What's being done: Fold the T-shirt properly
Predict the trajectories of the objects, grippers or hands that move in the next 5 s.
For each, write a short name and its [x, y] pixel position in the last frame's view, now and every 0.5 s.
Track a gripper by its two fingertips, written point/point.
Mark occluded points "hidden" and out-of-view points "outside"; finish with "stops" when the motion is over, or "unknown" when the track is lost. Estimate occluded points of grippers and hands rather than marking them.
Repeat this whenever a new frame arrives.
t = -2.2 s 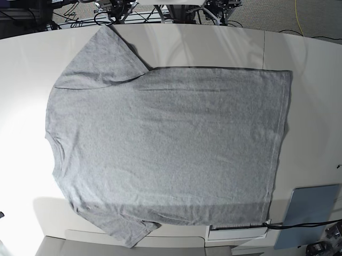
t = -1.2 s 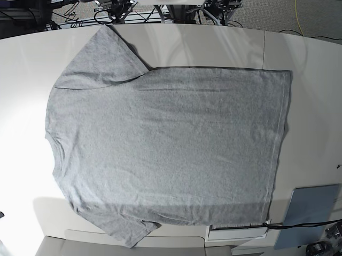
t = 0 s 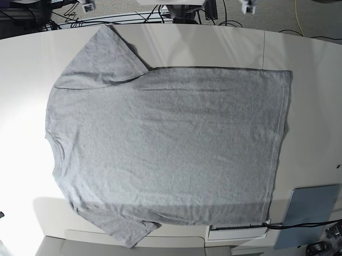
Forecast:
robot's left gripper: outside [265, 6]/[256, 2] [279, 49]/[272, 41] [279, 73]/[275, 63] [281, 80]/[276, 69] [281, 90]/[276, 79] [277, 81]/[276, 80] stops
robot's right gripper: outside outside/[78, 0] [59, 41]/[53, 45] [49, 59]/[44, 63] [47, 63]/[41, 68] [46, 63]/[40, 67] [59, 55]/[52, 65] [75, 57]/[72, 67] [75, 51]/[72, 61] [85, 58]/[81, 68] [87, 69]/[86, 72]

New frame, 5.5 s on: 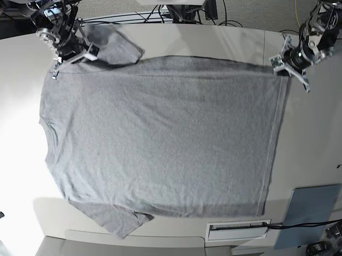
grey T-shirt: [159, 132] [159, 117] [165, 103] [165, 110] [166, 122] [167, 124] stops
robot's left gripper: [275, 69]/[274, 68] [276, 45]/[276, 44] [287, 30]/[286, 29] [288, 53]/[288, 52] [285, 71]/[284, 70] [283, 80]/[282, 79] [287, 86]/[286, 86] [288, 105]/[288, 104] [288, 105]/[288, 104] [292, 107]/[283, 98] [284, 102]/[283, 101]
robot's right gripper: [75, 58]/[74, 59] [74, 35]/[73, 36] [72, 28]/[71, 29] [63, 57]/[62, 58] [70, 86]/[69, 87] [70, 93]/[70, 94] [79, 98]/[78, 99] [76, 99]/[76, 100] [76, 99]/[76, 100] [79, 96]/[73, 104] [67, 104]/[67, 105]

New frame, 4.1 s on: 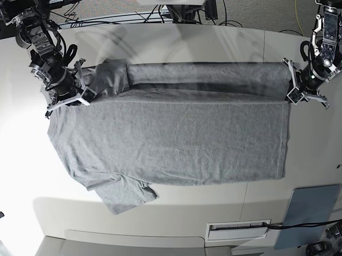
grey T-shirt: [166, 126] [166, 126] [166, 126] [166, 126] [162, 118] [159, 108] [158, 97] [164, 96] [170, 94] stops
robot's left gripper: [289, 104]/[288, 103] [292, 107]/[283, 98] [281, 101]/[280, 100] [261, 95]/[260, 94] [256, 86]/[256, 86] [251, 64]/[251, 63] [248, 47]/[248, 47] [255, 49]/[255, 49] [261, 56]/[261, 56] [276, 70]/[270, 66] [301, 124]/[285, 121]
robot's right gripper: [76, 99]/[76, 100] [79, 96]/[73, 104] [61, 106]/[60, 106] [58, 95]/[58, 95] [64, 78]/[64, 78] [54, 52]/[54, 52] [49, 43]/[49, 43] [38, 44]/[38, 44] [38, 44]/[38, 44] [41, 73]/[41, 74] [58, 109]/[45, 113]

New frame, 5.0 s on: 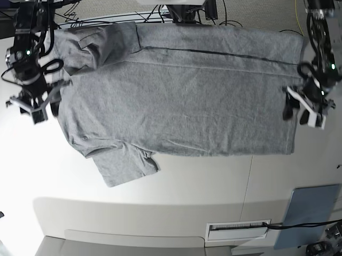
robot's left gripper: [301, 124]/[285, 121] [299, 153]/[285, 153] [301, 151]/[288, 152] [290, 151]/[278, 151] [282, 149]/[281, 149] [282, 149]/[282, 149] [282, 149]/[282, 149] [282, 149]/[282, 149] [282, 149]/[282, 149] stops
robot's right gripper: [58, 109]/[45, 113] [76, 123]/[63, 127] [81, 122]/[68, 127] [81, 123]/[69, 129] [75, 143]/[60, 149] [90, 163]/[76, 167] [113, 159]/[99, 163] [103, 160]/[89, 163] [104, 153]/[93, 155] [97, 159]/[97, 159] [90, 161]/[89, 161]

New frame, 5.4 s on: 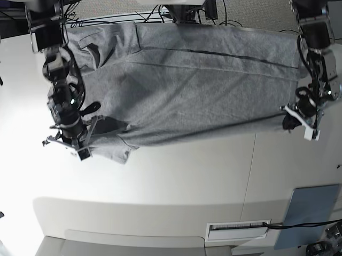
grey T-shirt: [169, 85] [168, 77] [170, 71] [171, 68] [173, 66] stops
robot's left gripper: [286, 132]/[285, 132] [289, 114]/[288, 114] [287, 103]/[286, 103] [286, 96]/[286, 96] [306, 100]/[305, 100] [304, 99]/[303, 99] [303, 93]/[302, 93] [305, 93]/[302, 93] [305, 89]/[294, 88] [295, 82]/[286, 82] [294, 82]/[293, 82]
robot's right gripper: [80, 144]/[79, 145] [75, 116]/[75, 116] [77, 85]/[76, 85] [79, 71]/[79, 71] [78, 62]/[77, 62] [77, 61]/[76, 61] [73, 60]/[72, 60] [83, 53]/[75, 58] [82, 69]/[74, 74] [82, 72]/[74, 76] [80, 77]/[71, 81]

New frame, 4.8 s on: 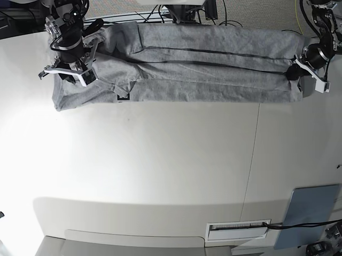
grey T-shirt: [175, 66] [171, 65] [167, 65] [162, 65] [159, 65] stops
robot's left gripper: [291, 80]/[289, 80] [309, 90]/[307, 91] [267, 85]/[265, 85] [202, 80]/[200, 80] [187, 85]/[184, 84] [194, 90]/[180, 81] [224, 72]/[210, 64] [216, 65]/[208, 59] [193, 50]/[192, 50] [193, 58]/[186, 50] [189, 57]/[180, 48]
robot's right gripper: [82, 72]/[74, 76] [71, 91]/[62, 95] [60, 95]/[51, 98] stops

